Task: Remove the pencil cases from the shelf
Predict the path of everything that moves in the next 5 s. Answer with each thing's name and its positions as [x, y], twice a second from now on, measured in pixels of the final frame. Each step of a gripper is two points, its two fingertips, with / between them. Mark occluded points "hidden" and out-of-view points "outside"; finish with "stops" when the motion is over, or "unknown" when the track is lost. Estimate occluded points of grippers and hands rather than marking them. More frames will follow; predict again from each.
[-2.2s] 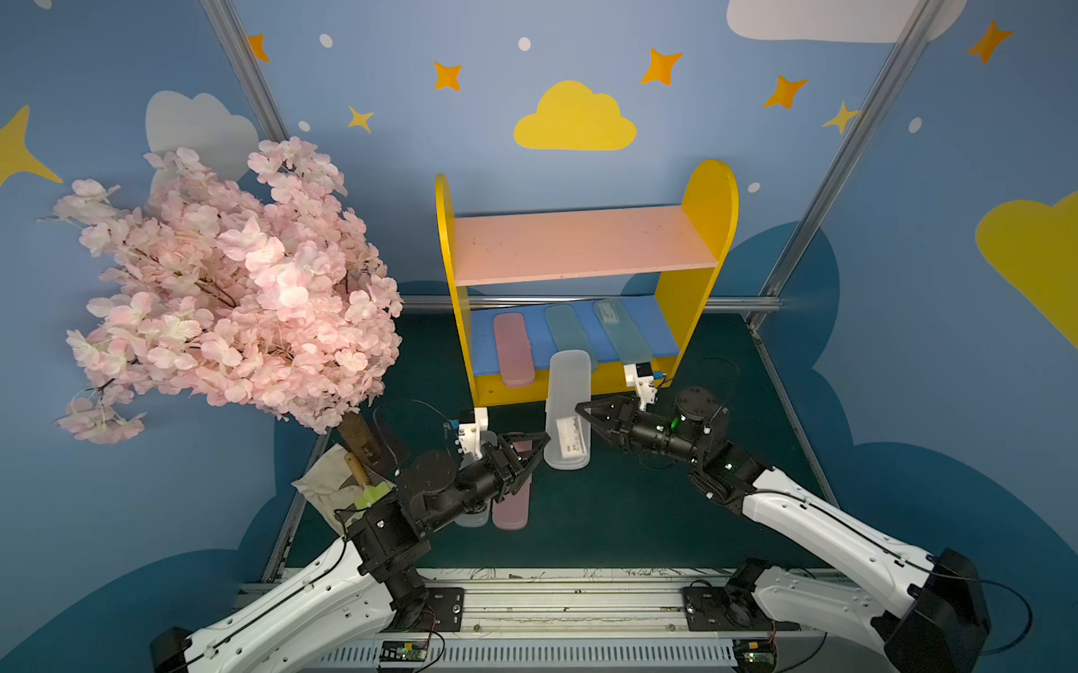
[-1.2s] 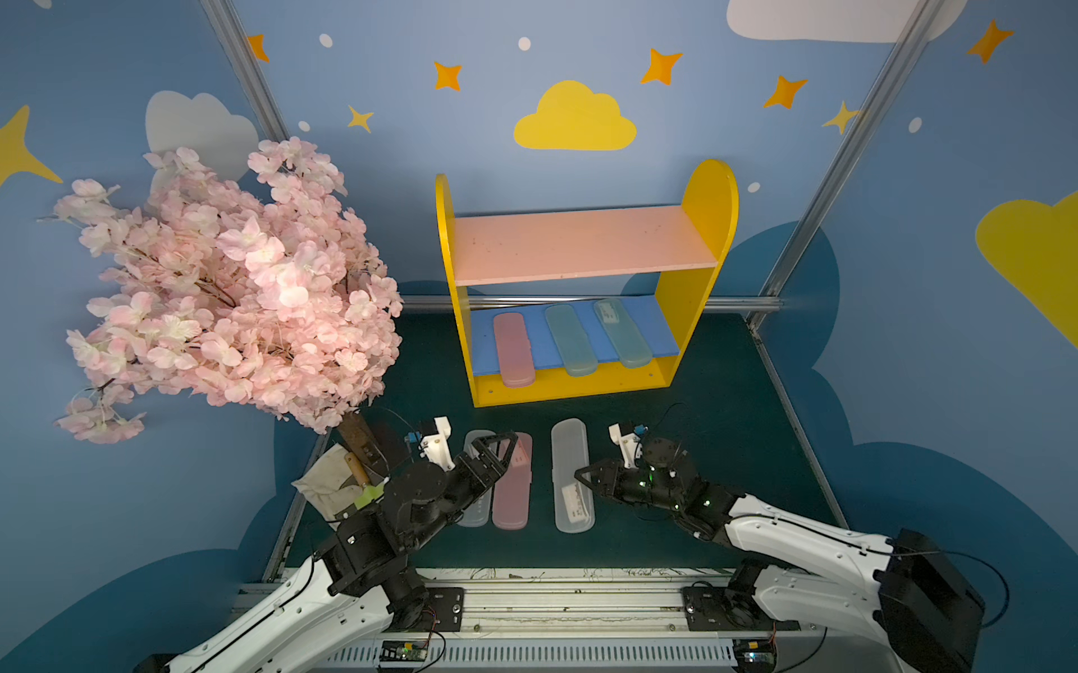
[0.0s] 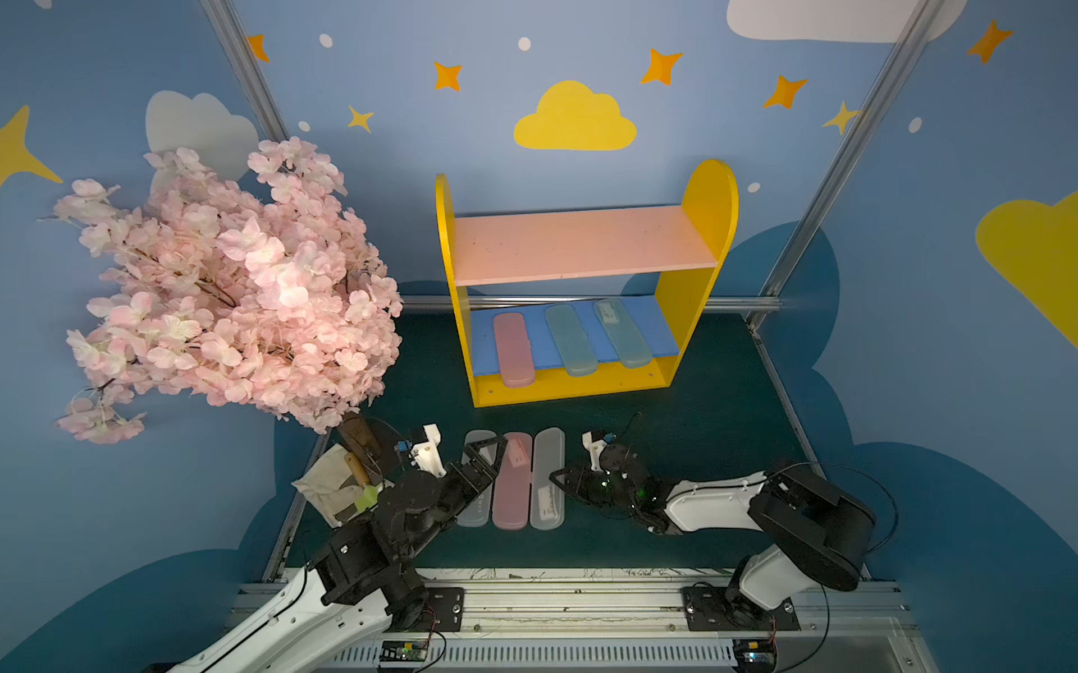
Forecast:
pink pencil case: [514, 350] [514, 350] [514, 350] [514, 350] [514, 350] [514, 350] [514, 350] [514, 350] [512, 347] [522, 346] [536, 345]
robot's left gripper: [485, 463]/[505, 440] [484, 465]/[504, 441] [483, 465]/[504, 441] [486, 464]/[507, 440] [476, 440]/[502, 411] [486, 419]/[505, 388] [494, 408]/[510, 379] [502, 389]/[512, 367] [506, 379]/[511, 367] [507, 369]/[510, 363] [521, 368]/[523, 363]
robot's right gripper: [548, 475]/[552, 477] [548, 477]/[552, 480] [546, 474]/[558, 482] [558, 473]/[580, 485] [588, 457]/[621, 466] [618, 456]/[652, 462] [626, 454]/[659, 460] stops

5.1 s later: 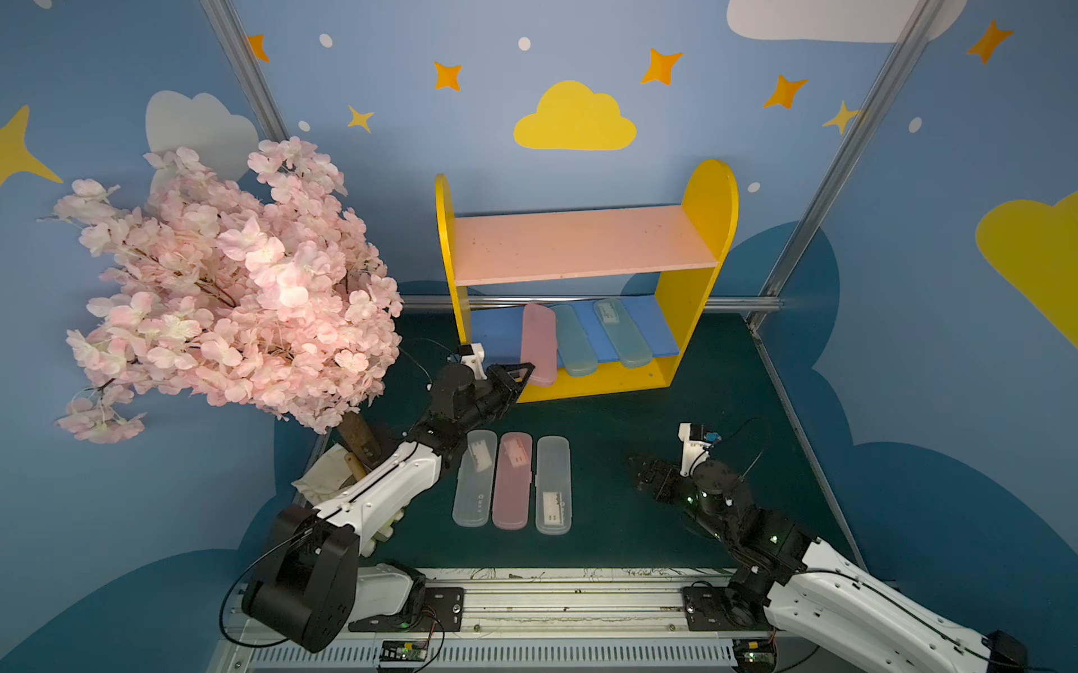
pink pencil case: [539, 345] [557, 371] [568, 392] [577, 405] [582, 404] [581, 404] [595, 435] [602, 464] [598, 479] stops
robot's left gripper: [529, 369]/[531, 364] [545, 409]/[547, 405] [554, 435]/[556, 431] [562, 439]/[564, 434] [567, 438]/[568, 435] [568, 440]/[571, 432] [533, 448]/[545, 426] [514, 460]/[530, 436] [511, 460]/[526, 435] stops
robot's right gripper: [627, 452]/[659, 458] [618, 439]/[639, 442] [597, 420]/[607, 430] [593, 411]/[599, 423] [590, 401]/[593, 409] [590, 398]/[591, 403] [601, 425]/[603, 429] [610, 468]/[614, 471] [599, 476]/[604, 479] [592, 475]/[596, 478] [590, 474]/[595, 477]

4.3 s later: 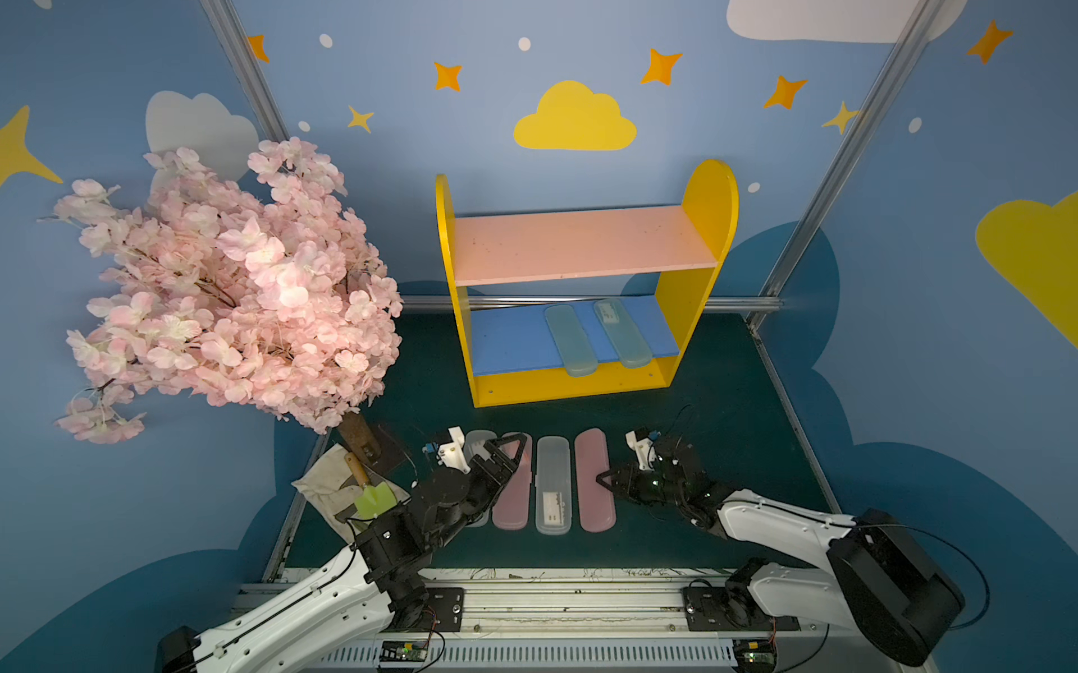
robot's left gripper: [509, 463]/[524, 437] [506, 463]/[520, 437] [506, 463]/[520, 437] [506, 463]/[520, 437] [507, 462]/[522, 437] [525, 453]/[546, 438] [548, 434]/[569, 415] [558, 413]/[571, 382] [568, 387]/[574, 361] [575, 381]/[579, 362] [570, 365]/[574, 350]
robot's right gripper: [595, 477]/[599, 479] [591, 475]/[595, 478] [588, 474]/[593, 476] [588, 474]/[593, 476] [588, 480]/[606, 488] [606, 466]/[636, 476] [634, 453]/[666, 459] [637, 452]/[670, 458] stops

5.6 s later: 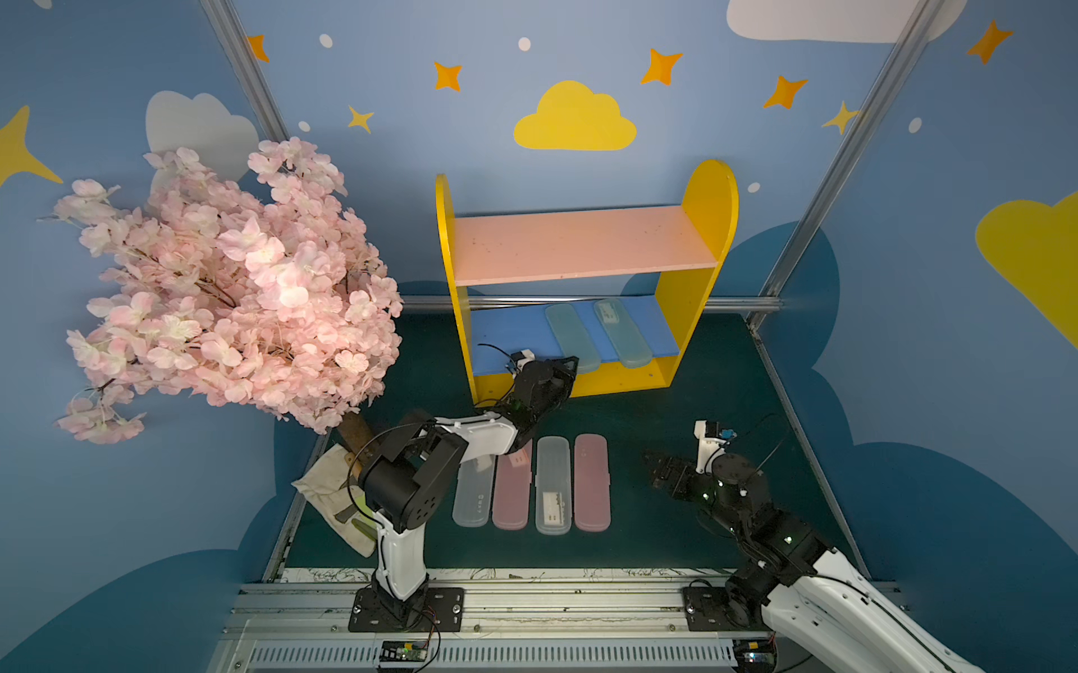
plain blue pencil case: [573, 336] [581, 338] [584, 366] [570, 392] [574, 400] [582, 400] [586, 400] [586, 407] [612, 432] [638, 458] [634, 474]
robot's left gripper: [572, 362]/[574, 355] [579, 359]/[580, 354] [575, 395]/[577, 391] [555, 430]/[557, 428] [559, 438]/[560, 435] [567, 438]/[568, 435] [571, 438]/[571, 435] [563, 441]/[570, 427] [528, 448]/[547, 427] [515, 448]/[538, 426] [511, 449]/[534, 426]
robot's right gripper: [645, 450]/[677, 457] [646, 450]/[679, 456] [635, 443]/[660, 446] [607, 418]/[616, 426] [593, 397]/[599, 409] [592, 391]/[596, 401] [592, 391]/[593, 397] [593, 398]/[594, 402] [620, 429]/[624, 431] [640, 451]/[644, 454] [630, 468]/[635, 470]

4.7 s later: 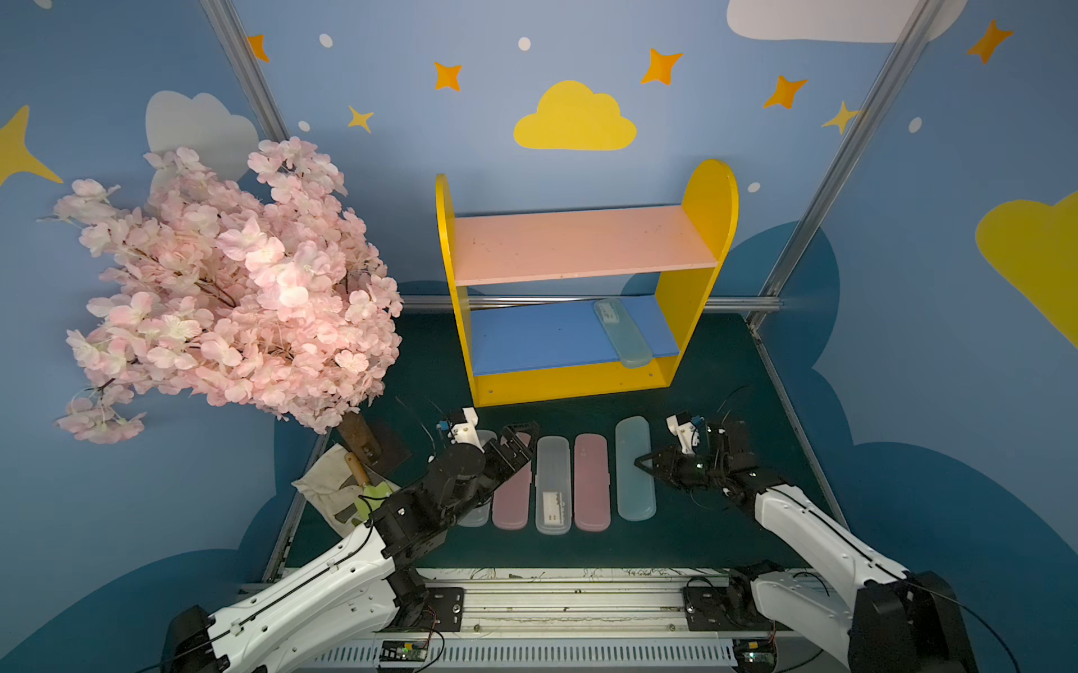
robot's left gripper: [513, 448]/[536, 425] [510, 449]/[533, 425] [510, 448]/[533, 424] [509, 449]/[531, 424] [509, 449]/[530, 424] [516, 452]/[539, 427] [529, 446]/[552, 422] [542, 438]/[566, 413] [570, 418]/[591, 390] [599, 394]/[616, 364] [613, 377]/[628, 350]
robot's right gripper: [634, 460]/[638, 464] [630, 473]/[634, 475] [627, 472]/[632, 474] [623, 472]/[628, 474] [621, 472]/[636, 480] [625, 478]/[644, 486] [623, 478]/[642, 486] [623, 473]/[645, 482] [648, 452]/[679, 462] [669, 449]/[704, 459] [675, 450]/[711, 460]

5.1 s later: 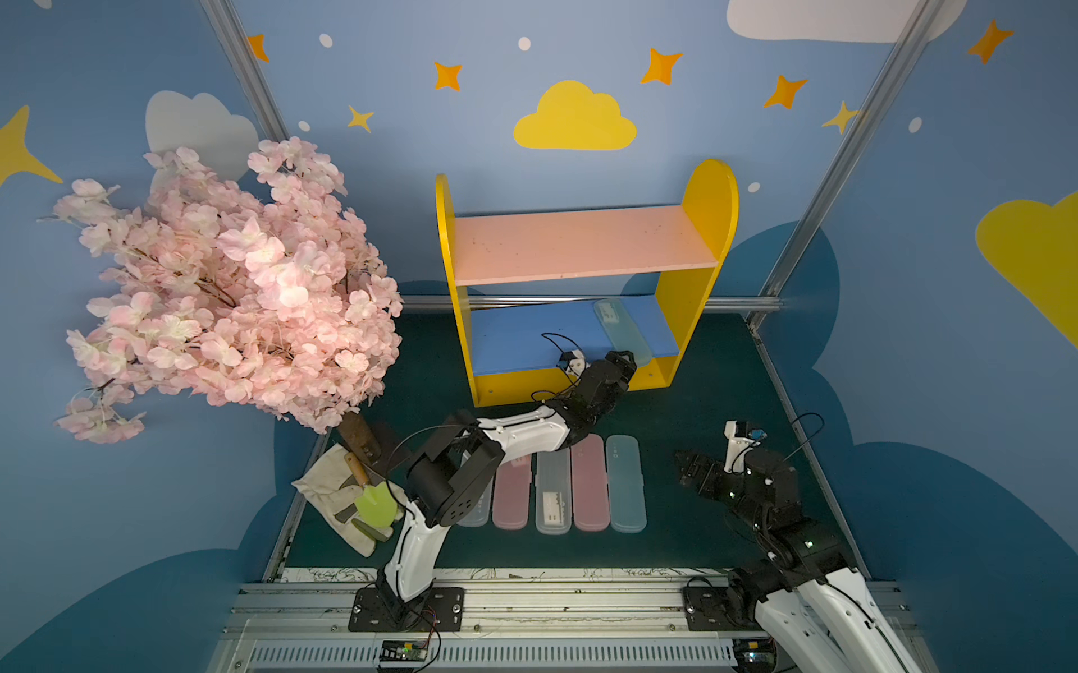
blue pencil case with label: [623, 333] [623, 333] [623, 333] [623, 333] [623, 334] [623, 335] [613, 355] [603, 376] stops
robot's left gripper: [614, 375]/[628, 349] [620, 366]/[632, 344] [621, 364]/[630, 348] [626, 359]/[631, 349] [631, 352]/[634, 346] [625, 357]/[628, 352] [610, 389]/[612, 385] [590, 415]/[592, 412] [589, 425]/[591, 422] stops
robot's right gripper: [675, 450]/[711, 460] [679, 450]/[715, 460] [680, 450]/[717, 461] [682, 450]/[718, 461] [682, 452]/[718, 463] [680, 451]/[716, 461] [658, 444]/[683, 450] [640, 421]/[650, 432] [625, 386]/[628, 398] [614, 381]/[617, 392] [609, 377]/[610, 383]

